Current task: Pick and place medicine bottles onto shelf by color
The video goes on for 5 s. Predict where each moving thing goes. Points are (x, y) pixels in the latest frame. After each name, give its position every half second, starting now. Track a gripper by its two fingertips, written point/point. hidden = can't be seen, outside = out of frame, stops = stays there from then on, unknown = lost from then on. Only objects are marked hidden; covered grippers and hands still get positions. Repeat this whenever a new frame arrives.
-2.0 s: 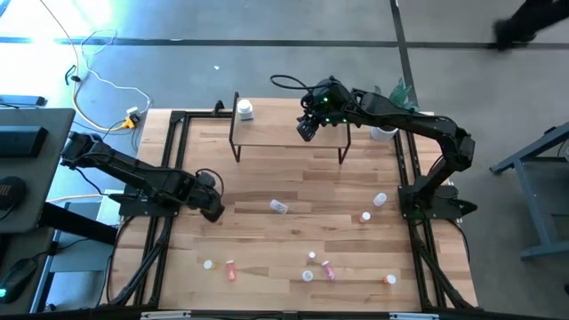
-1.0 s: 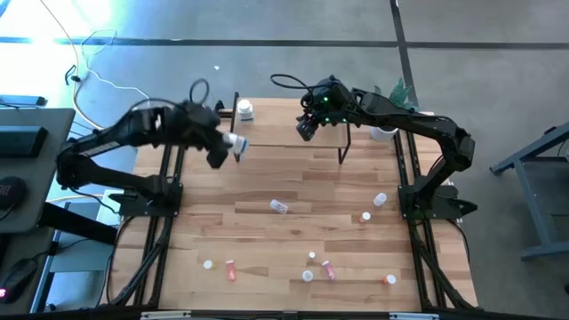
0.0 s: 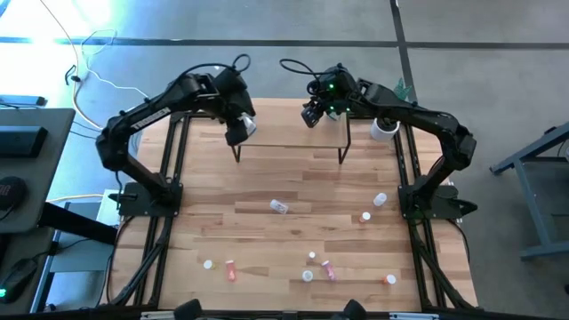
robot's left gripper: (243, 119)/(245, 128) (243, 119)/(245, 128) (241, 119)/(244, 131) (241, 117)/(245, 131) (237, 117)/(241, 131) (242, 142)/(245, 157) (246, 172)/(247, 186) (246, 190)/(247, 205) (245, 200)/(247, 214) (243, 207)/(244, 222) (243, 206)/(244, 221)
robot's right gripper: (304, 105)/(311, 99) (305, 106)/(311, 100) (305, 106)/(311, 100) (304, 107)/(311, 101) (298, 117)/(304, 110) (294, 143)/(300, 136) (303, 180)/(308, 173) (312, 223)/(315, 213) (317, 246)/(316, 234) (316, 261)/(314, 248) (313, 262)/(311, 250)

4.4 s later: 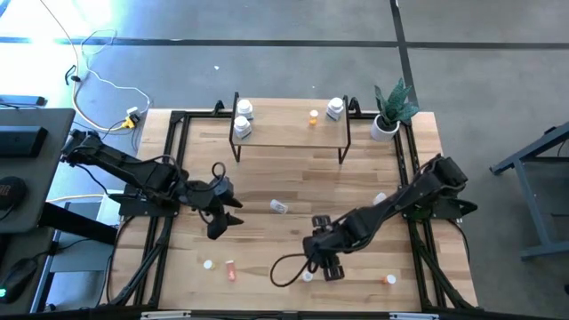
small grey bottle with white cap: hidden hidden hidden hidden hidden hidden (293, 203) (309, 160) (319, 134) hidden hidden
robot's left gripper: (243, 207)/(244, 222) (243, 206)/(244, 221) (243, 205)/(244, 220) (242, 205)/(243, 220) (240, 202)/(242, 217) (238, 191)/(240, 206) (239, 178)/(242, 194) (242, 161)/(247, 176) (245, 141)/(253, 154) (241, 133)/(250, 144) (241, 133)/(250, 145)
robot's right gripper: (317, 260)/(314, 248) (314, 262)/(312, 250) (313, 261)/(312, 252) (311, 257)/(311, 253) (310, 255)/(310, 250) (300, 233)/(301, 229) (296, 196)/(298, 193) (309, 155)/(311, 152) (332, 123)/(334, 120) (336, 115)/(338, 113) (337, 126)/(339, 124)

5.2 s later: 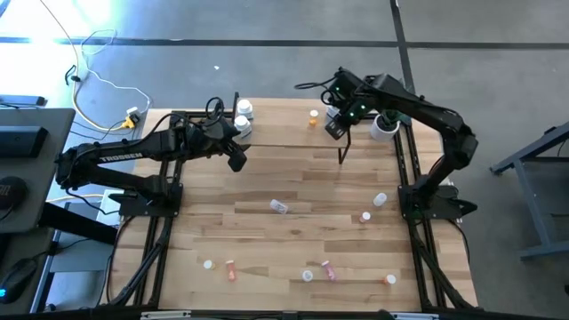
robot's left gripper: (241, 133)/(250, 145) (241, 133)/(250, 145) (244, 138)/(252, 151) (239, 158)/(244, 171) (219, 186)/(220, 201) (209, 213)/(206, 229) (209, 234)/(207, 250) (210, 250)/(208, 266) (212, 257)/(210, 273) (211, 260)/(210, 270) (212, 261)/(211, 268)
robot's right gripper: (337, 126)/(340, 124) (338, 128)/(340, 125) (336, 127)/(342, 123) (332, 117)/(338, 112) (324, 122)/(331, 118) (319, 133)/(325, 129) stops

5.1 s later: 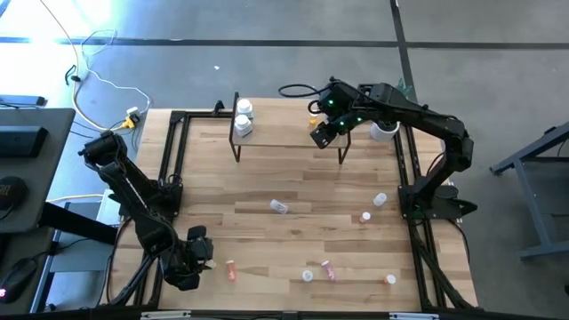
yellow bottle with white cap: (211, 264) (227, 240) (238, 201) (239, 150) (247, 112) (260, 94) hidden hidden hidden hidden hidden
robot's left gripper: (212, 260)/(212, 268) (228, 237)/(228, 243) (237, 197)/(238, 204) (238, 147)/(240, 154) (245, 104)/(249, 110) (259, 88)/(264, 92) (265, 98)/(269, 102) (266, 105)/(270, 109) (266, 106)/(270, 111) stops

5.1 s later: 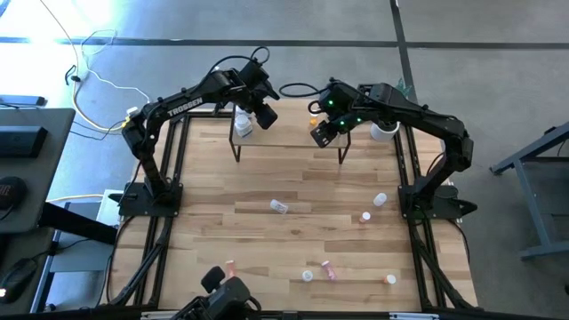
robot's left gripper: (264, 108)/(269, 114) (265, 106)/(271, 113) (266, 104)/(272, 111) (267, 94)/(273, 101) (268, 113)/(272, 121) (262, 150)/(265, 159) (254, 180)/(255, 191) (248, 189)/(248, 200) stops
robot's right gripper: (320, 133)/(326, 128) (320, 133)/(326, 128) (320, 133)/(326, 129) (320, 133)/(326, 129) (326, 140)/(332, 135) (325, 165)/(331, 159) (325, 200)/(331, 189) (317, 245)/(320, 230) (312, 274)/(312, 258) (308, 281)/(307, 266) (309, 284)/(308, 271)

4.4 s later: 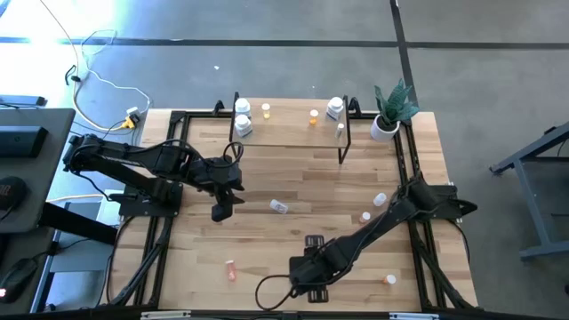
robot's left gripper: (244, 191)/(244, 202) (244, 191)/(244, 202) (244, 191)/(244, 202) (242, 184)/(243, 195) (239, 168)/(241, 178) (238, 159)/(241, 169) (237, 153)/(241, 162) (235, 146)/(240, 155) stops
robot's right gripper: (309, 279)/(308, 264) (309, 285)/(308, 270) (309, 282)/(309, 274) (300, 267)/(302, 259) (296, 216)/(299, 209) (306, 160)/(310, 154) (321, 126)/(325, 120) (324, 128)/(327, 123) (324, 134)/(328, 129) stops

